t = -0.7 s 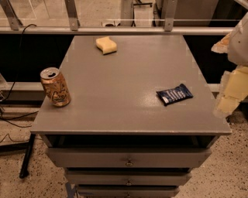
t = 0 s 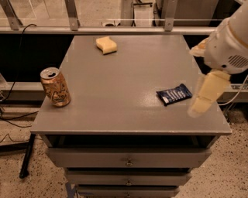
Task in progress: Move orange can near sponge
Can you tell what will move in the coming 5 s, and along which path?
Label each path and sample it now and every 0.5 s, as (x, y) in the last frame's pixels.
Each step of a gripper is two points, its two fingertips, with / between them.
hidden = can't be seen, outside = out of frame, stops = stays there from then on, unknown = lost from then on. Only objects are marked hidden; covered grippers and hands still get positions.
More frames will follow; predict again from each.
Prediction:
orange soda can: (55, 87) (55, 87) (55, 87) (54, 88) (49, 89) (55, 81) (60, 73) (63, 67) (72, 62) (88, 51) (101, 41)
robot gripper with yellow fingers: (192, 114)/(190, 53) (137, 111)/(138, 56) (89, 113)/(94, 60) (53, 113)/(61, 63) (34, 108)/(42, 67) (40, 94)/(48, 60) (45, 81)/(55, 53) (49, 72)/(59, 48) (58, 67)/(67, 42) (75, 56)/(83, 32) (88, 44)/(97, 22)

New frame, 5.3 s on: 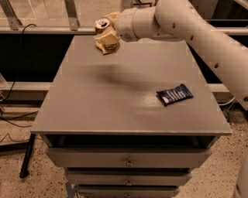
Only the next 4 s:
orange soda can: (107, 35) (118, 37) (122, 39) (123, 40) (123, 41) (123, 40) stops
robot gripper with yellow fingers: (95, 38)/(105, 17) (106, 38)/(116, 21) (110, 39)/(121, 24) (112, 39)/(122, 26) (111, 39)/(122, 27) (110, 38)/(122, 26) (108, 43)/(131, 23) (111, 46)/(140, 18) (122, 45)/(150, 8)

